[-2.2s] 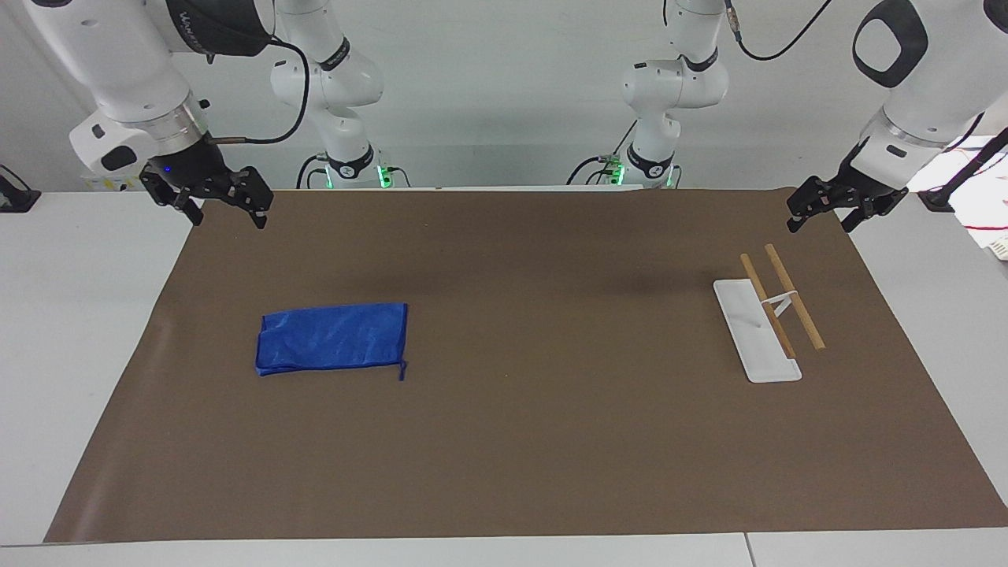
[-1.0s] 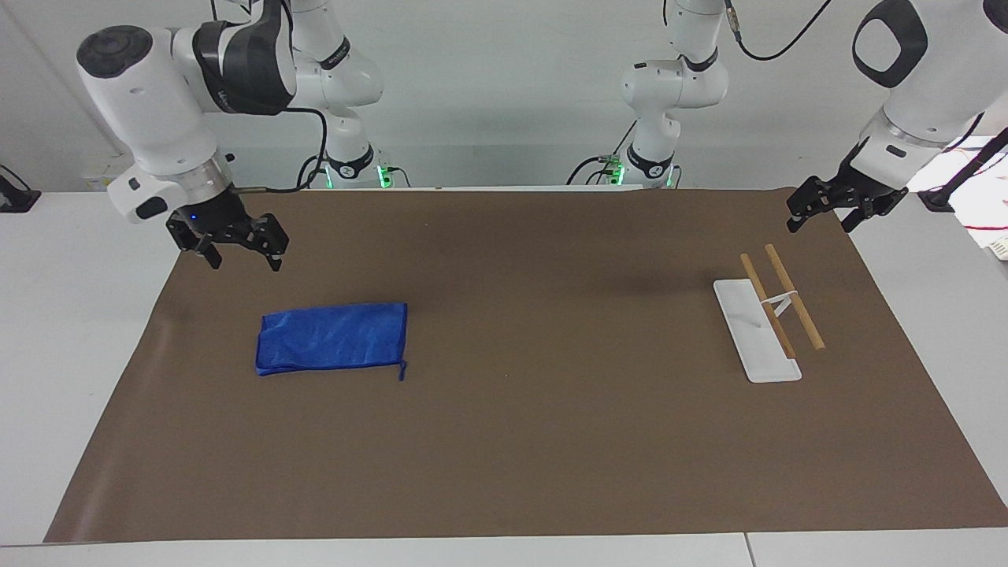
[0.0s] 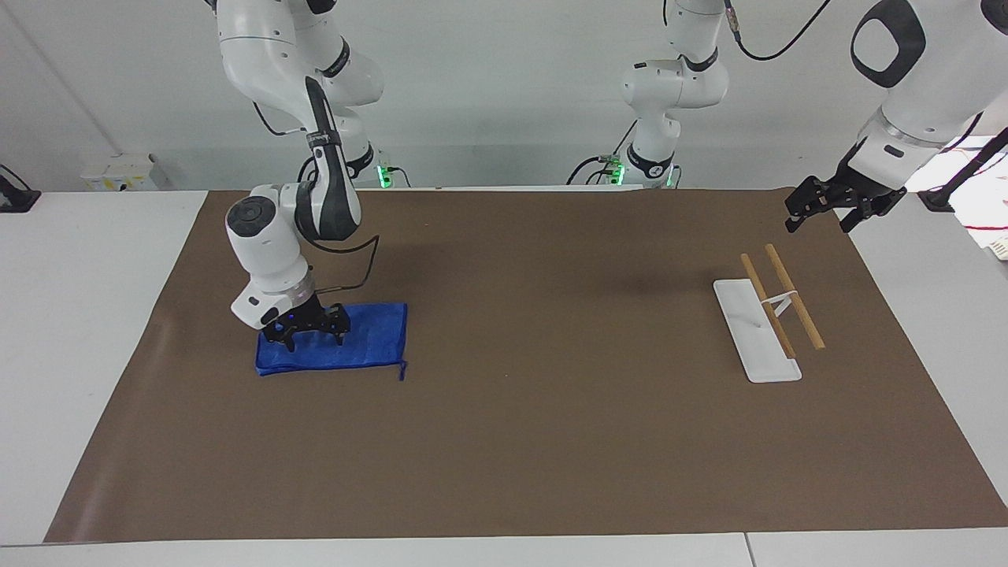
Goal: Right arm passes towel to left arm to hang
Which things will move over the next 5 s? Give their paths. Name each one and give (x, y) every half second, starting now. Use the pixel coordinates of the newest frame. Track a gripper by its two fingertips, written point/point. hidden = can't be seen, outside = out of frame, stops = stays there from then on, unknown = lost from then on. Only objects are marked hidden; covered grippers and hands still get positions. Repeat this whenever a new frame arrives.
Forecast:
blue towel: (332, 337) (333, 338) (335, 337) (339, 335) (365, 318) (458, 306) (554, 293) (586, 282) (600, 277) (608, 271) (611, 271)
robot's left gripper: (790, 228)/(841, 229) (790, 228)/(841, 229) (790, 228)/(841, 229) (791, 228)/(842, 229) (790, 228)/(841, 229) (784, 229)/(833, 229) (750, 237)/(789, 229) (710, 253)/(736, 241) (686, 280)/(695, 257) (656, 314)/(648, 279) (617, 326)/(607, 289)
robot's right gripper: (294, 349)/(339, 343) (287, 349)/(330, 341) (302, 349)/(323, 345) (310, 341)/(316, 340) (343, 324)/(350, 324) (436, 300)/(441, 301) (553, 285)/(557, 287) (576, 278)/(579, 280) (590, 272)/(593, 274) (600, 266)/(603, 268) (605, 262)/(608, 264)

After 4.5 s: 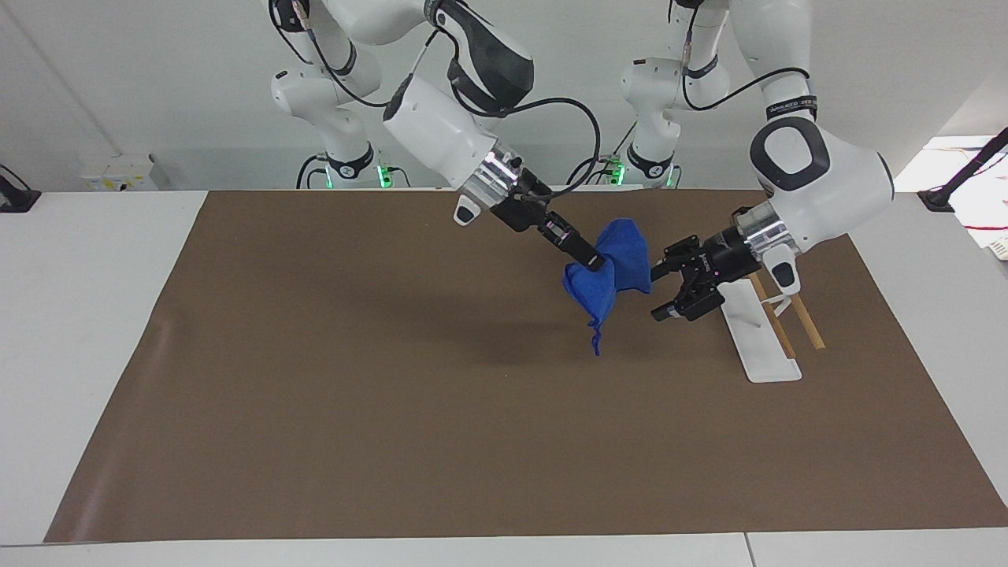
blue towel: (608, 271) (611, 271) (609, 277) (608, 307) (633, 329) (678, 326) (703, 322) (723, 315) (768, 307) (794, 306) (808, 307)
robot's left gripper: (652, 315)/(645, 280) (616, 327)/(606, 289) (606, 316)/(605, 310) (619, 318)/(619, 317) (660, 317)/(660, 316) (705, 307)/(705, 306) (737, 310)/(738, 309) (754, 304)/(754, 303) (805, 294)/(805, 293) (864, 294)/(863, 294) (881, 293)/(881, 292)
robot's right gripper: (600, 266)/(603, 268) (604, 262)/(607, 265) (602, 265)/(605, 267) (593, 270)/(600, 274) (464, 328)/(499, 333) (338, 337)/(387, 343) (261, 294)/(314, 299) (225, 211)/(282, 216) (232, 209)/(287, 214) (222, 191)/(279, 196) (219, 193)/(277, 197)

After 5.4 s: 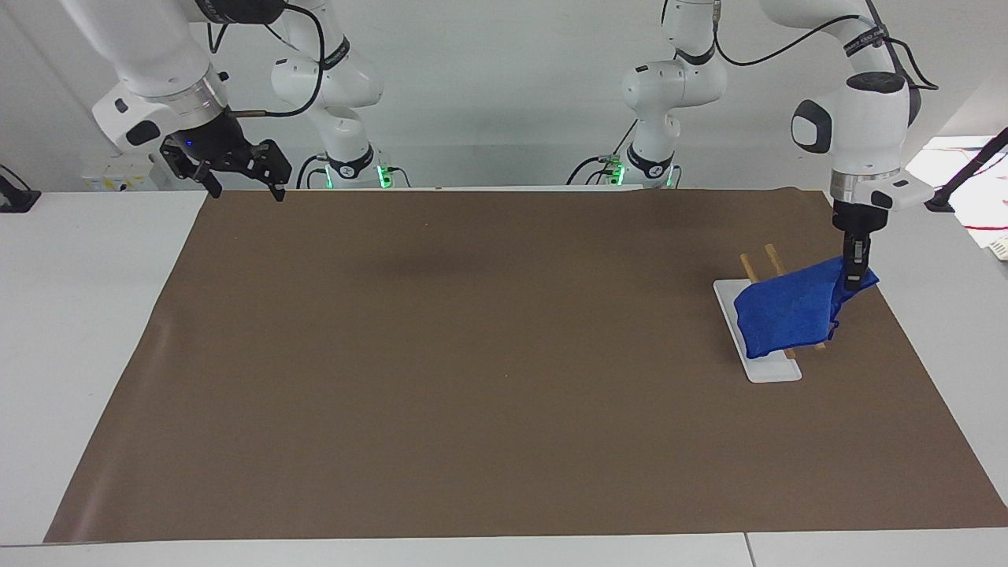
blue towel: (795, 307) (779, 312) stops
robot's left gripper: (850, 289)/(850, 289) (844, 288)/(844, 278) (867, 289)/(872, 260) (818, 296)/(852, 276) (774, 261)/(820, 256) (781, 244)/(829, 243) (782, 244)/(832, 244) (777, 249)/(828, 250) (779, 245)/(831, 246) (778, 235)/(829, 236) (779, 224)/(830, 226)
robot's right gripper: (220, 193)/(279, 197) (223, 203)/(281, 206) (223, 205)/(281, 208) stops

